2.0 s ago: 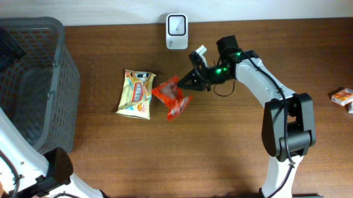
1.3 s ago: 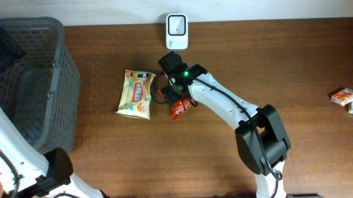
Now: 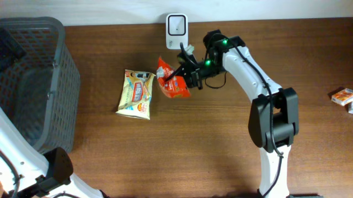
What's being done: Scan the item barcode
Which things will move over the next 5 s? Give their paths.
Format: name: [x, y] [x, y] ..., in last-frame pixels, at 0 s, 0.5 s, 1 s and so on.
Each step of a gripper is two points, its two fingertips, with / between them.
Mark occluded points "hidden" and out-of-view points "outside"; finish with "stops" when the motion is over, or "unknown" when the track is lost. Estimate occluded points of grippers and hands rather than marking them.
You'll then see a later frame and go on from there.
red snack packet: [172, 80] [175, 43] [177, 27] [219, 48] [286, 85] [340, 114] stops
pale yellow snack bag: [136, 95] [136, 95] [136, 95] [136, 95] [136, 95] [136, 95] [136, 95] [136, 95] [136, 95] [140, 95] [160, 85]
small orange box: [343, 97] [343, 97] [343, 97] [340, 93] [336, 88] [333, 83] stops
robot's left gripper: outside/[17, 49] outside/[17, 49] outside/[17, 49] outside/[17, 49] outside/[17, 49] outside/[17, 49] outside/[17, 49] [83, 40]/[106, 31] [136, 80]/[163, 82] [143, 99]/[151, 99] [196, 94]/[196, 94]
robot's right gripper: [168, 82]/[168, 82] [159, 55]/[160, 56] [184, 29]/[184, 29] [258, 17]/[258, 17] outside outside [347, 73]/outside stops

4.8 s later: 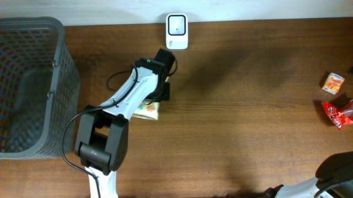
pale yellow snack bag: [147, 96] [180, 69] [191, 60] [182, 17] [179, 8] [204, 57] [228, 106] [228, 106] [228, 106] [228, 106] [273, 89]
robot's left gripper: [157, 99]/[157, 99] [185, 65]/[185, 65] [187, 61]/[187, 61] [175, 35]/[175, 35] [183, 17]/[183, 17] [208, 38]/[208, 38] [210, 78]/[234, 92] [141, 56]/[168, 59] stops
robot's right gripper: [346, 73]/outside [346, 73]/outside [346, 73]/outside [346, 73]/outside [346, 73]/outside [346, 73]/outside [346, 73]/outside [336, 75]/[345, 104] [245, 78]/[269, 90] [228, 107]/[236, 114] [268, 94]/[268, 94]

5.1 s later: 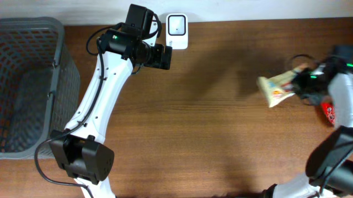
red snack packet: [339, 114] [342, 119] hidden [349, 114] [349, 116] [350, 119] [350, 122] stops
pale yellow snack bag: [285, 85] [309, 109] [309, 109] [309, 109] [313, 111] [320, 114] [328, 117] stops
robot's right gripper: [292, 89]/[292, 89] [338, 88]/[343, 110] [293, 109]/[293, 109] [293, 104]/[293, 104] [299, 115]/[299, 115] [309, 79]/[329, 100] [251, 125]/[278, 137] [233, 120]/[259, 118] [232, 125]/[260, 112] [243, 118]/[274, 111] [247, 120]/[276, 119]

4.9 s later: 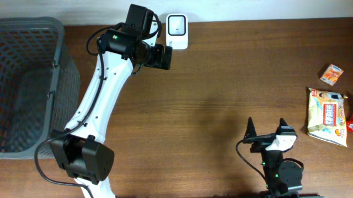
robot's left gripper: [141, 57]/[169, 60] [141, 57]/[169, 60] [141, 57]/[169, 60] [140, 56]/[167, 59] [135, 84]/[162, 89] [124, 116]/[151, 124] [106, 125]/[135, 129] [86, 127]/[116, 124] stops

